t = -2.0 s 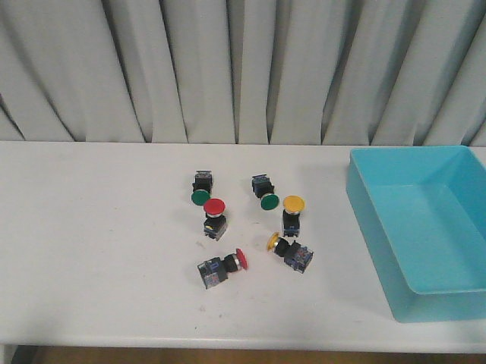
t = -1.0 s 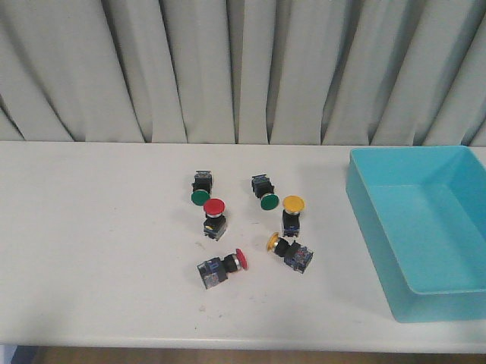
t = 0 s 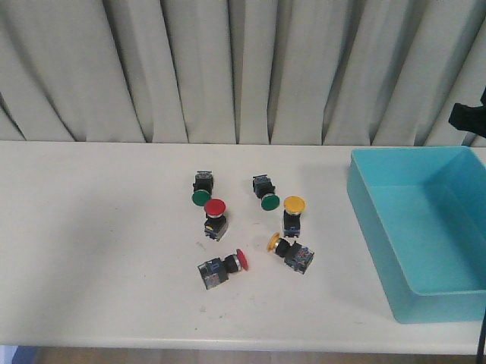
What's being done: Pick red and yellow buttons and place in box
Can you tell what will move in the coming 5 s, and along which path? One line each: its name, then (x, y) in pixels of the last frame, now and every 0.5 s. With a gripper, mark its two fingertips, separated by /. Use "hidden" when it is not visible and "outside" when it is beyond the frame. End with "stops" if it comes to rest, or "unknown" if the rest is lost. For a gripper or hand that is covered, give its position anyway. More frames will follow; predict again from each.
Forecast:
red mushroom push button: (215, 219) (215, 219) (215, 219) (215, 219) (215, 219) (215, 219) (216, 216) (222, 165) (232, 163) (243, 161) (252, 158)
robot's left gripper: outside outside (90, 58)/(134, 66) (204, 160)/(236, 171) (205, 200)/(234, 210) (209, 214)/(231, 223) (218, 211)/(234, 217) (214, 158)/(233, 161) (206, 135)/(229, 132) (243, 148)/(265, 143) (247, 154)/(268, 150)
robot's right gripper: outside (445, 109)/(455, 107) (420, 130)/(474, 118) (420, 132)/(471, 123) (419, 131)/(469, 123) (413, 137)/(462, 130) (405, 149)/(451, 143) (320, 182)/(356, 153) (256, 196)/(289, 156) (247, 190)/(281, 148) (246, 179)/(264, 159)

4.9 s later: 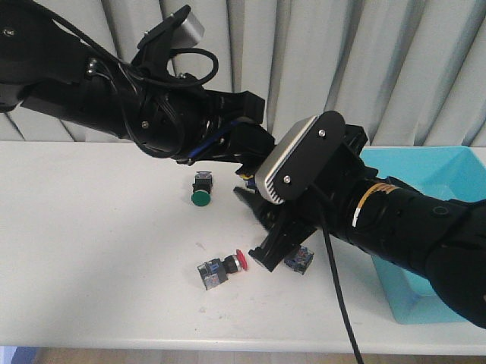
red mushroom push button: (251, 159) (252, 156) (254, 154) (286, 144) (376, 112) (436, 169) (399, 195) (393, 218) (392, 224) stops
robot's left gripper: (246, 154)/(268, 150) (247, 153)/(269, 150) (247, 148)/(271, 156) (228, 140)/(255, 160) (159, 54)/(181, 74) (96, 55)/(96, 55) (107, 74)/(107, 74) (109, 77)/(109, 77) (143, 39)/(149, 41) (239, 85)/(267, 94) (278, 154)/(306, 161)
robot's right gripper: (243, 189)/(268, 158) (246, 180)/(264, 159) (246, 178)/(264, 158) (276, 166)/(295, 149) (357, 131)/(380, 121) (418, 178)/(440, 179) (389, 210)/(406, 209) (382, 227)/(406, 226) (412, 142)/(445, 140) outside (478, 114)/outside

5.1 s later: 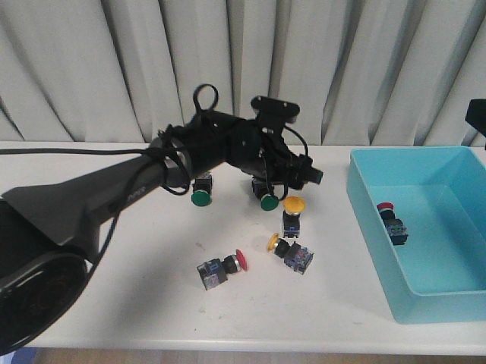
yellow mushroom push button: (292, 216) (292, 216) (292, 216) (292, 216) (293, 213) (266, 152) (243, 106) (254, 99) (264, 98) (268, 97) (270, 98)
robot's left gripper: (281, 169)/(308, 176) (286, 194)/(312, 204) (287, 197)/(313, 208) (290, 212)/(316, 223) (296, 209)/(312, 217) (278, 143)/(297, 150) (224, 78)/(247, 81) (242, 85)/(266, 80) (253, 86)/(277, 79) (258, 86)/(282, 78) (259, 86)/(283, 85)
robot's right gripper: (474, 112)/outside (425, 122)/(465, 111) (425, 123)/(465, 112) (425, 123)/(465, 112) (424, 124)/(464, 112) (355, 164)/(387, 140) (267, 169)/(292, 138) (247, 135)/(282, 104) (250, 124)/(286, 99) (261, 108)/(282, 96) (260, 111)/(281, 98)

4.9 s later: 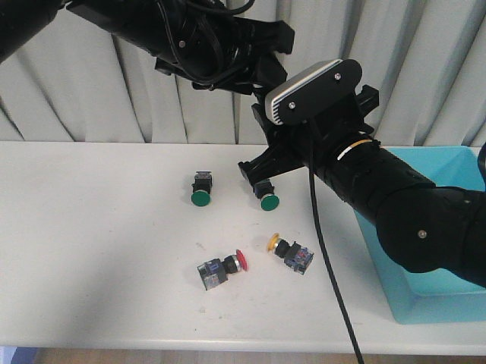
yellow mushroom push button: (268, 99) (281, 98) (369, 80) (459, 136) (426, 197) (421, 208) (417, 218) (414, 224) stops
robot's left gripper: (259, 87)/(282, 83) (258, 94)/(292, 96) (221, 77)/(247, 90) (176, 69)/(176, 69) (176, 106)/(176, 106) (175, 111)/(175, 111) (176, 110)/(176, 110) (187, 109)/(187, 109) (192, 110)/(192, 110) (192, 110)/(192, 110) (169, 74)/(169, 74)
robot's right gripper: (260, 111)/(281, 98) (270, 107)/(288, 97) (355, 99)/(373, 95) (443, 143)/(460, 144) (415, 207)/(430, 208) (408, 224)/(429, 225) (429, 156)/(457, 155) outside outside stops

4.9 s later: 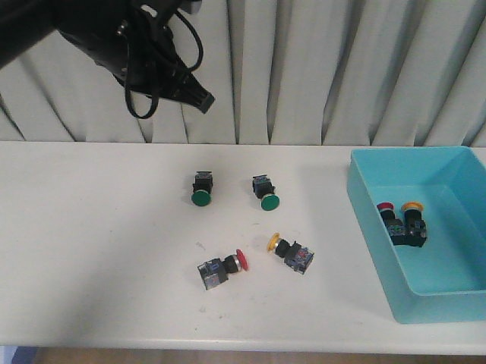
robot's left gripper: (176, 94)/(176, 94) (45, 123)/(45, 123) outside outside outside stops

